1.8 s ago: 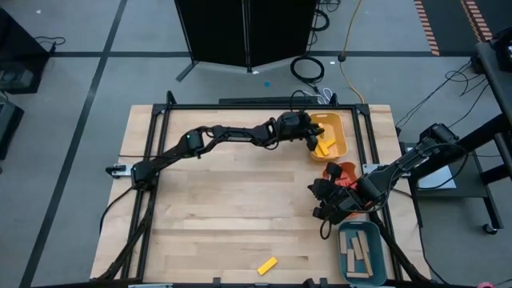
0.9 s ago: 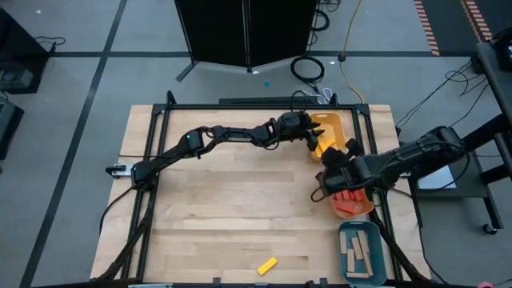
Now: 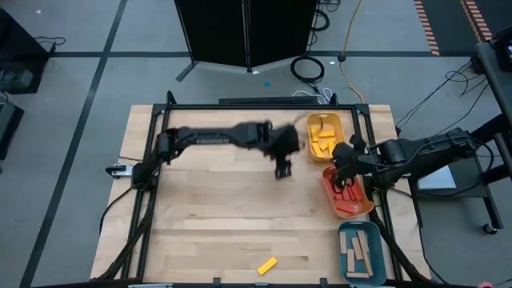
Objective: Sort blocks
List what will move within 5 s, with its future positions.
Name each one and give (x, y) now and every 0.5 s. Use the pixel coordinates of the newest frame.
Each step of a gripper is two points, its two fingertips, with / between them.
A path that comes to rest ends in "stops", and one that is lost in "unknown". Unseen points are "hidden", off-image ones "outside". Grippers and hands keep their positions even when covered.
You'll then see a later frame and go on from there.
yellow block: (267, 266) (267, 266) (267, 266) (268, 266) (268, 266) hidden hidden hidden (318, 127) (320, 133) (322, 144)
robot's left gripper: (292, 152)/(294, 162) (282, 226)/(285, 238) (275, 259)/(281, 269) (274, 263)/(279, 273) (270, 255)/(273, 266) (272, 246)/(273, 251) (296, 196)/(296, 201) (315, 120)/(317, 123) (322, 121)/(324, 123) (322, 122)/(325, 125) (323, 118)/(325, 121)
robot's right gripper: (331, 160)/(331, 160) (326, 188)/(326, 188) (328, 199)/(328, 199) (327, 200)/(327, 200) (327, 200)/(327, 200) (327, 200)/(327, 200) (334, 196)/(334, 196) (332, 180)/(332, 180) (330, 160)/(330, 160) stops

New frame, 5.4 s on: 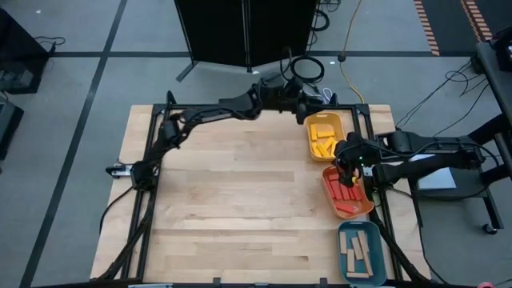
robot's left gripper: (323, 102)/(325, 108) (293, 106)/(296, 117) (248, 128)/(253, 139) (215, 143)/(217, 152) (201, 146)/(202, 155) (201, 149)/(202, 157) (205, 158)/(205, 166) stops
robot's right gripper: (332, 164)/(332, 164) (335, 161)/(335, 161) (318, 166)/(318, 166) (309, 166)/(309, 166) (315, 168)/(315, 168) (321, 169)/(321, 169) (323, 177)/(323, 177) (320, 178)/(320, 178) (319, 173)/(319, 173) stops

